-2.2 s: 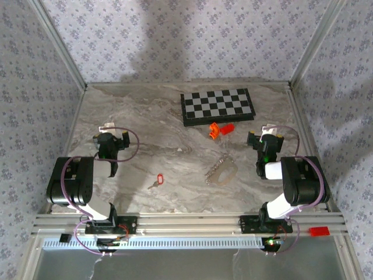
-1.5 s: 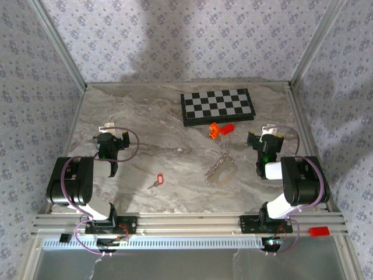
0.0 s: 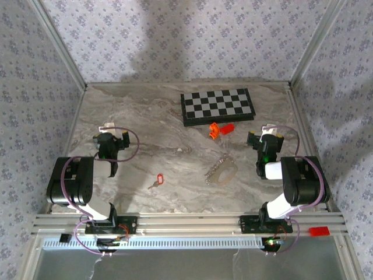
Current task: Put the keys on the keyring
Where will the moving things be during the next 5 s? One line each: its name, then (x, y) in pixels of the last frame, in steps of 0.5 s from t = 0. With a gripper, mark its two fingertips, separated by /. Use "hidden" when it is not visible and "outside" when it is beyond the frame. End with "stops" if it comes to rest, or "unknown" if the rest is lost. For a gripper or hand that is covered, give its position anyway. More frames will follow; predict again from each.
robot's left gripper: (102, 135)/(122, 132) (102, 135)/(122, 132) (102, 135)/(122, 132) (102, 135)/(122, 132) (100, 132)/(121, 129) (134, 134)/(154, 137) (173, 154)/(188, 165) (187, 158)/(199, 170) (190, 157)/(203, 169) stops
robot's right gripper: (255, 132)/(275, 136) (255, 132)/(275, 136) (255, 132)/(275, 136) (254, 132)/(275, 136) (249, 124)/(271, 126) (229, 137)/(250, 135) (224, 159)/(243, 159) (233, 159)/(245, 162) (237, 157)/(245, 161) (235, 157)/(241, 160) (233, 158)/(238, 161)

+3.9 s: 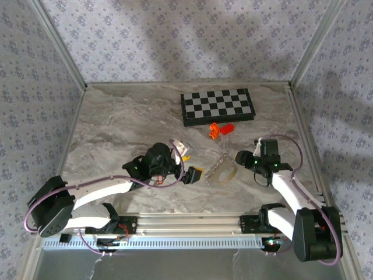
robot's right gripper: (237, 157)/(245, 161) (236, 157)/(242, 160) (234, 158)/(239, 161) (234, 158)/(238, 161) (233, 158)/(237, 161) (233, 158)/(235, 160) (233, 159)/(234, 160) stops

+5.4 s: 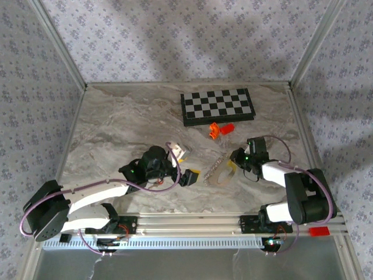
metal keyring holder plate: (220, 171) (220, 171) (220, 170) (219, 170) (215, 166) (207, 163) (197, 168) (197, 170) (201, 167) (197, 165) (194, 160)
robot's left gripper: (187, 158)/(199, 172) (187, 158)/(199, 172) (187, 158)/(199, 172) (187, 158)/(199, 171) (186, 153)/(197, 169) (185, 152)/(192, 168) (186, 153)/(191, 167) (192, 154)/(198, 173) (197, 155)/(201, 174) (194, 155)/(198, 170) (192, 155)/(196, 169)
robot's right gripper: (231, 156)/(233, 158) (231, 157)/(233, 158) (231, 156)/(232, 156) (230, 155)/(230, 155) (218, 148)/(218, 148) (205, 157)/(206, 156) (198, 158)/(198, 158) stops

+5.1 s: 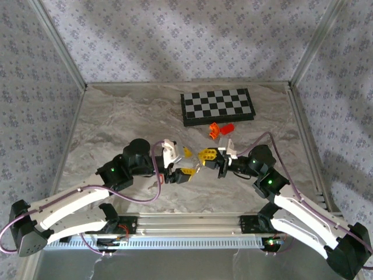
metal keyring holder plate: (194, 159) (197, 164) (196, 159) (197, 160) (197, 162) (198, 165) (198, 173) (195, 169) (195, 172) (194, 173) (194, 176)
robot's left gripper: (191, 155)/(196, 170) (192, 156)/(196, 172) (194, 160)/(197, 176) (199, 164)/(201, 180) (193, 161)/(196, 178) (190, 157)/(193, 169) (191, 159)/(193, 166) (193, 160)/(195, 165) (196, 164)/(196, 164) (193, 166)/(193, 166) (191, 166)/(191, 166)
robot's right gripper: (199, 155)/(199, 155) (199, 154)/(199, 154) (199, 152)/(200, 152) (200, 153)/(200, 153) (201, 154)/(201, 153) (199, 159)/(199, 159) (198, 163)/(198, 162) (197, 163)/(197, 163) (196, 164)/(196, 163) (200, 167)/(202, 157) (194, 171)/(196, 163)

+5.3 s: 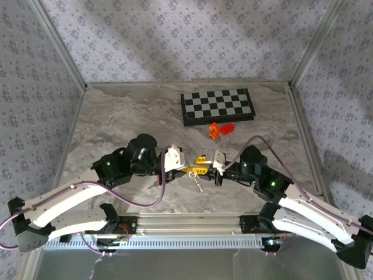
robot's left gripper: (190, 168)/(190, 168) (189, 168)/(189, 168) (185, 163)/(186, 169) (185, 163)/(186, 171) (189, 163)/(190, 169) (191, 166)/(191, 166) (187, 163)/(187, 163) (187, 167)/(187, 167) (187, 170)/(187, 170) (187, 167)/(188, 173) (188, 166)/(189, 171)

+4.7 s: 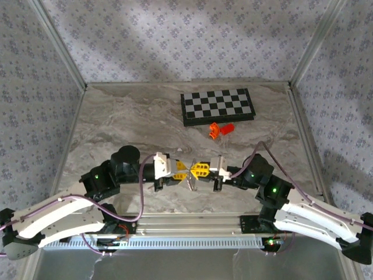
robot's left gripper: (186, 168)/(187, 174) (189, 165)/(190, 170) (191, 163)/(191, 169) (193, 163)/(194, 169) (195, 163)/(195, 168) (193, 167)/(193, 167) (190, 168)/(190, 168) (189, 171)/(189, 171) (190, 172)/(190, 172) (189, 168)/(189, 172) (189, 167)/(189, 175)

